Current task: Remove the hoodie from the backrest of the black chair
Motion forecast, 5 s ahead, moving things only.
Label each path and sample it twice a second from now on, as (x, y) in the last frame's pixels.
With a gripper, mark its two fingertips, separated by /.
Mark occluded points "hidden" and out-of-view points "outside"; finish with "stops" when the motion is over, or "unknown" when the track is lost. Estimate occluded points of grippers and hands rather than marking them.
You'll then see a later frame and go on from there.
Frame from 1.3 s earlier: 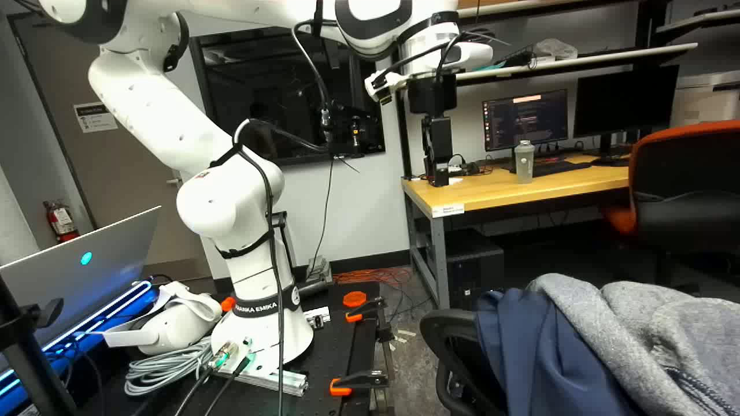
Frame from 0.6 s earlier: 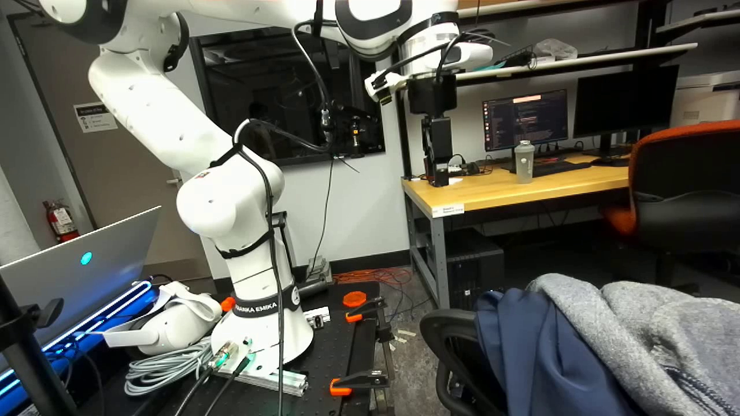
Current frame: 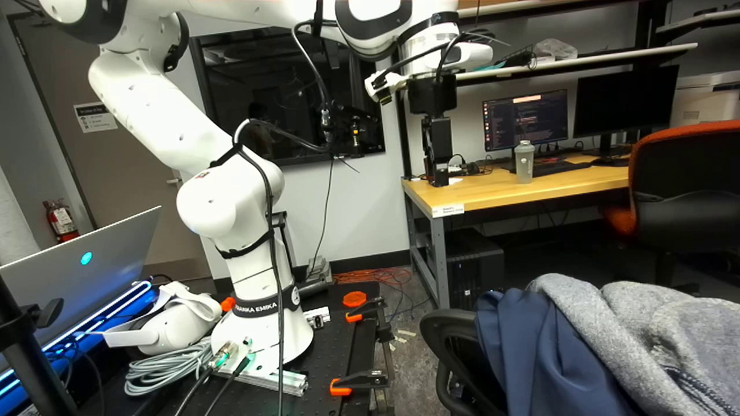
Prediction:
grey hoodie: (653, 344) (653, 344) (653, 344) (653, 344) (653, 344) (655, 346) (657, 348) (658, 346) (657, 333) (646, 265) (633, 210)
navy blue garment: (553, 358) (553, 358) (553, 358) (553, 358) (553, 358) (553, 359) (553, 360) (569, 360) (598, 348) (599, 267) (562, 210)
black robot gripper: (441, 186)/(436, 183) (446, 185)/(441, 182) (470, 192)/(465, 187) (501, 217)/(505, 205) (529, 262)/(554, 231) (555, 312)/(590, 275) (581, 363)/(621, 326) (611, 360)/(641, 336) (644, 305)/(655, 298) (637, 163)/(648, 158) (592, 64)/(605, 58)

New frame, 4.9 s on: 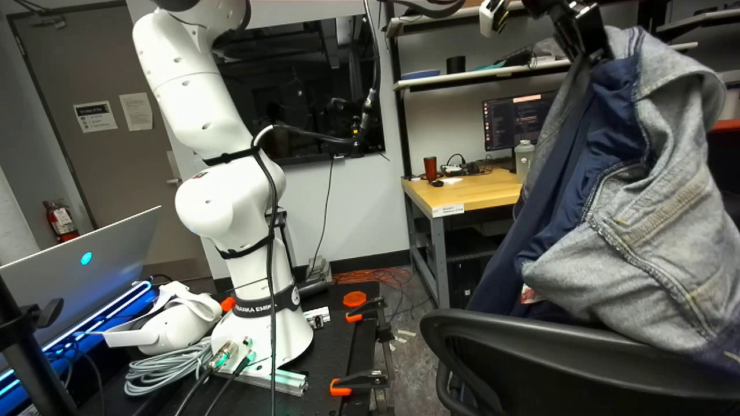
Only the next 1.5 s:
grey hoodie: (636, 202) (614, 261) (593, 319) (572, 373)
navy blue garment: (563, 202) (556, 261) (548, 320) (541, 376)
black robot gripper: (593, 65)/(605, 60) (586, 57)/(610, 45) (578, 50)/(615, 29) (571, 43)/(620, 15)

